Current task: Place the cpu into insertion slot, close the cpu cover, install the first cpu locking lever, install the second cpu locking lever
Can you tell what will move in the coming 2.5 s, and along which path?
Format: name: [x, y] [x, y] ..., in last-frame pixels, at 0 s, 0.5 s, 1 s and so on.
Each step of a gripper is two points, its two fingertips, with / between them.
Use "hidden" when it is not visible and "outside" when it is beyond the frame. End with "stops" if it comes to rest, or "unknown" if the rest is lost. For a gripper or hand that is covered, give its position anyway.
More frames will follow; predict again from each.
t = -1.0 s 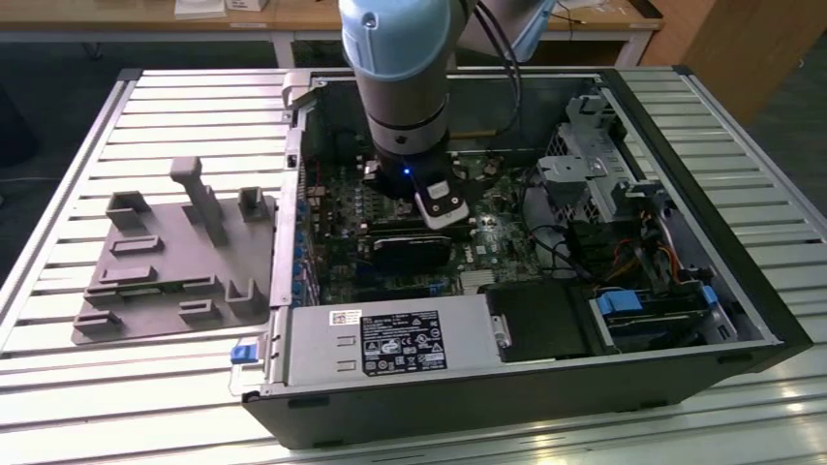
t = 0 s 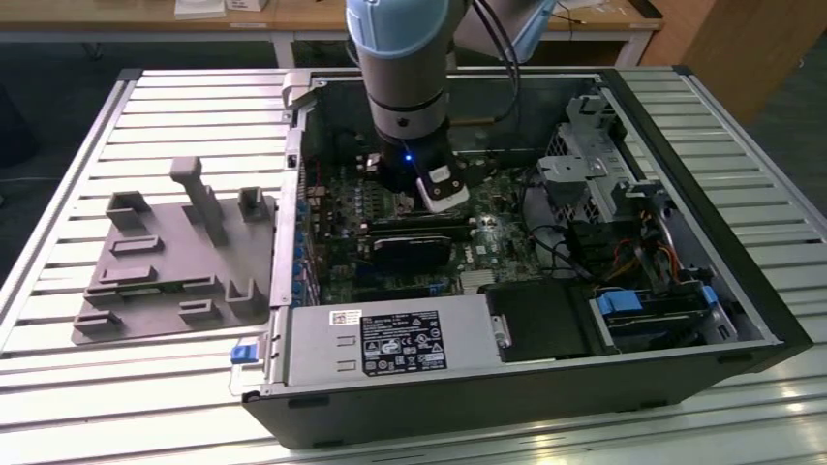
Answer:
gripper: [421, 207]/[421, 207] [423, 205]/[423, 205] [425, 202]/[425, 202] [425, 199]/[425, 199] [425, 193]/[425, 193] [425, 190]/[425, 190]

